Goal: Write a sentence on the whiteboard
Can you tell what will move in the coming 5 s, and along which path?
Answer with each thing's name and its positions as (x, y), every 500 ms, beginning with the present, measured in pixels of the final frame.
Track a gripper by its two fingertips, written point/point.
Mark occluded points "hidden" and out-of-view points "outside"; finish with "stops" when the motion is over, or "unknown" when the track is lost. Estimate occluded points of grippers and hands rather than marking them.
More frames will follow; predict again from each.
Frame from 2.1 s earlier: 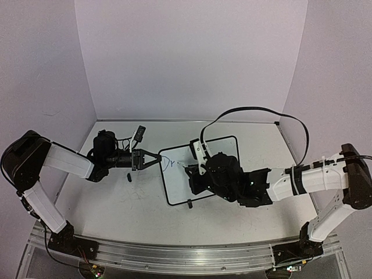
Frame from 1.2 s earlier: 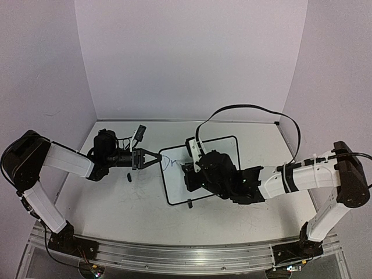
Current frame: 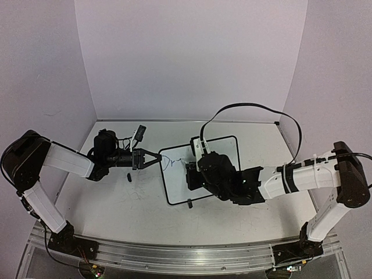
white marker pen: (188, 167) (185, 167) (187, 173) (193, 164) (192, 167) (191, 168) (190, 172) (191, 170) (192, 167) (193, 168) (197, 165)
right gripper: (185, 166)/(187, 164) (182, 166)/(184, 164) (184, 172)/(186, 169) (191, 164)/(192, 162) (189, 166)/(191, 164) (188, 167)/(190, 164) (188, 172)/(190, 169) (189, 169)/(191, 167) (189, 165)/(191, 163) (191, 167)/(193, 165) (194, 165)/(195, 162)

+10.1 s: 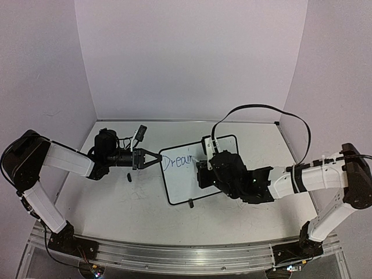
white marker pen: (198, 165) (199, 168) (200, 169) (201, 167) (202, 165) (202, 164) (202, 167) (203, 170) (200, 170) (203, 169) (207, 167)
right gripper: (196, 164)/(198, 162) (197, 167)/(199, 164) (198, 168)/(200, 166) (199, 166)/(200, 163) (200, 163)/(201, 161) (200, 163)/(201, 161) (199, 166)/(201, 164) (201, 170)/(203, 167) (197, 169)/(199, 166) (200, 168)/(202, 165) (204, 167)/(206, 164)

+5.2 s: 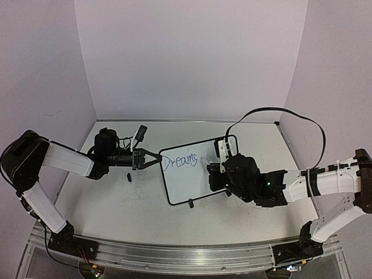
white marker pen: (209, 167) (213, 164) (211, 162) (209, 165) (209, 167) (210, 162) (211, 165) (216, 159) stops
right gripper: (206, 166)/(208, 164) (211, 163)/(213, 161) (208, 161)/(210, 159) (206, 164)/(208, 162) (206, 167)/(208, 164) (207, 162)/(209, 159) (209, 164)/(211, 162) (213, 159)/(215, 156) stops

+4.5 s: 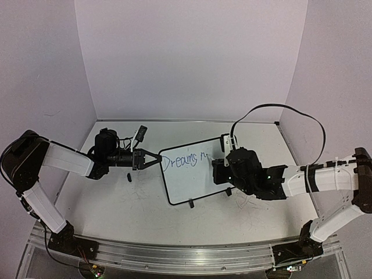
white marker pen: (213, 163) (216, 162) (214, 161) (214, 165) (219, 160) (220, 159) (219, 161) (218, 158) (217, 159) (218, 159) (221, 157)
right gripper: (211, 162)/(213, 160) (213, 160)/(215, 159) (212, 160)/(214, 158) (212, 164)/(213, 162) (217, 159)/(218, 157) (218, 158)/(219, 157) (217, 159)/(219, 158) (216, 157)/(218, 155) (215, 158)/(217, 156) (216, 158)/(218, 156) (219, 156)/(220, 154)

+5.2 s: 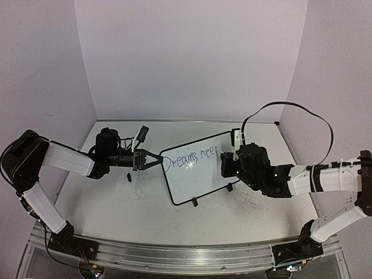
white marker pen: (222, 156) (222, 157) (222, 157) (221, 156) (221, 158) (222, 160) (221, 154) (220, 150) (221, 155) (225, 157) (237, 156)
right gripper: (220, 155)/(221, 153) (220, 156)/(222, 154) (220, 156)/(222, 154) (219, 155)/(220, 153) (219, 157)/(221, 155) (220, 159)/(222, 157) (218, 152)/(220, 151) (218, 149)/(220, 147) (219, 153)/(220, 152) (222, 156)/(224, 154) (234, 155)/(235, 153)

